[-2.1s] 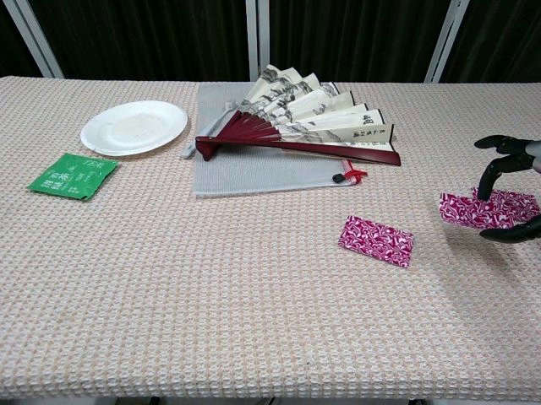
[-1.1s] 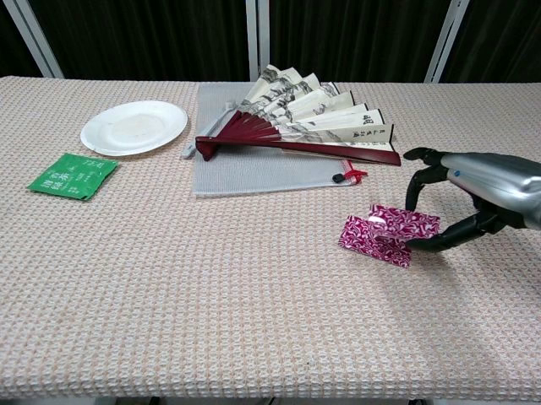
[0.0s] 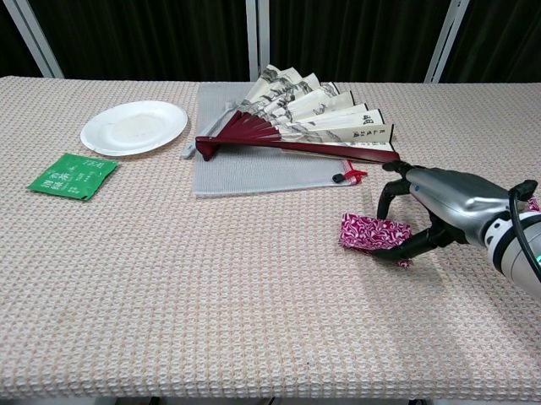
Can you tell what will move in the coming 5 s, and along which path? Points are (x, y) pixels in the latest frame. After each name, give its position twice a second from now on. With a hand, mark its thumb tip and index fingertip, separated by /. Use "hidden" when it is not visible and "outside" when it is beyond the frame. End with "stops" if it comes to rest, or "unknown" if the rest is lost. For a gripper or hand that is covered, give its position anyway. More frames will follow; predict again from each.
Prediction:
magenta patterned packet: (506, 205) (506, 205) hidden (506, 205) (506, 205) (506, 205) (507, 204) (507, 202) (489, 196) (431, 204) (380, 230)
right robot hand: (370, 252)/(381, 219) (381, 256)/(384, 215) (427, 237)/(428, 190) (528, 210)/(532, 164) (520, 217)/(525, 176) (511, 219)/(516, 181) (505, 220)/(510, 186) (502, 217)/(510, 189) (487, 211)/(495, 185) (434, 221)/(438, 193) (384, 248)/(388, 216)

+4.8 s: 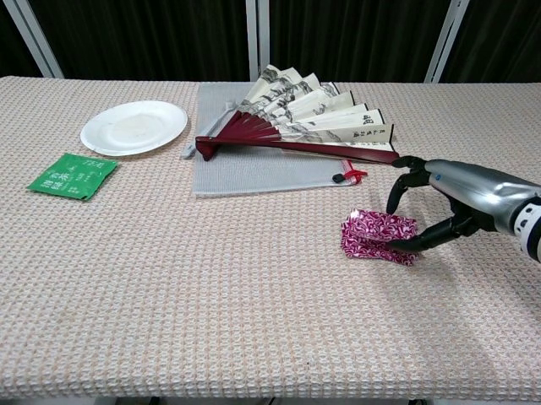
magenta patterned packet: (382, 227) (378, 235) (377, 239) stops
right robot hand: (386, 244)/(390, 213) (380, 254)/(385, 221) (382, 259)/(379, 213) (378, 262)/(375, 214) (366, 258)/(364, 219) (364, 257)/(363, 221) (369, 262)/(364, 221) (396, 266)/(386, 218) (393, 265)/(388, 219) (391, 264)/(390, 227) (402, 267)/(388, 191)

